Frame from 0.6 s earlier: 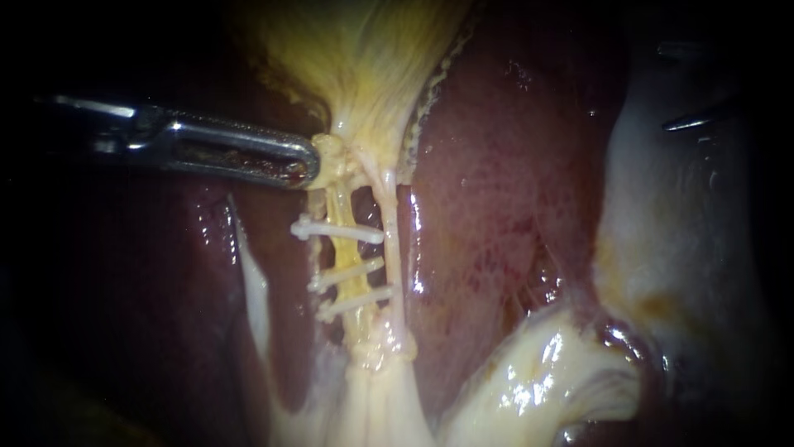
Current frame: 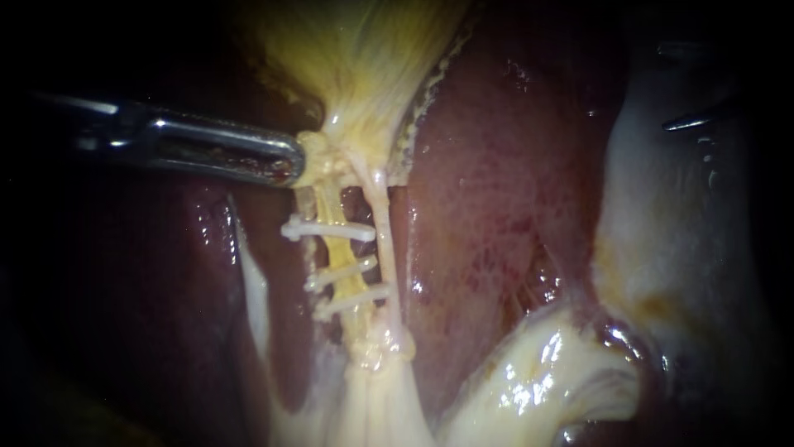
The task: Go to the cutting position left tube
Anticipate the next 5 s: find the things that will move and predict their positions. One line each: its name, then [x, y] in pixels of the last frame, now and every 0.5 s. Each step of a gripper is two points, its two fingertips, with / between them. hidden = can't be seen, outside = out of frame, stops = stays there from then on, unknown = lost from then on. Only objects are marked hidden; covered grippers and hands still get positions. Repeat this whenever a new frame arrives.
yellow duct with white clips: [339, 257] [326, 249] [316, 243] [316, 243] [317, 244] [318, 245] [319, 246] [319, 246] [321, 247] [321, 247] [310, 248]
thin pink artery: [385, 248] [371, 241] [360, 236] [360, 236] [360, 236] [362, 237] [363, 238] stops
left gripper: [304, 159]/[300, 170] [281, 142]/[278, 153] [263, 128]/[261, 139] [263, 128]/[261, 140] [265, 130]/[261, 141] [266, 131]/[262, 142] [268, 131]/[264, 143] stops
right gripper: [659, 48]/[664, 128] [648, 55]/[653, 135] [627, 69]/[631, 149] [566, 108]/[571, 188] [505, 146]/[510, 224] [445, 180]/[448, 255] [394, 202]/[396, 274] [359, 212]/[360, 282] [351, 228]/[349, 291] [328, 223]/[314, 274] [291, 225]/[280, 278]

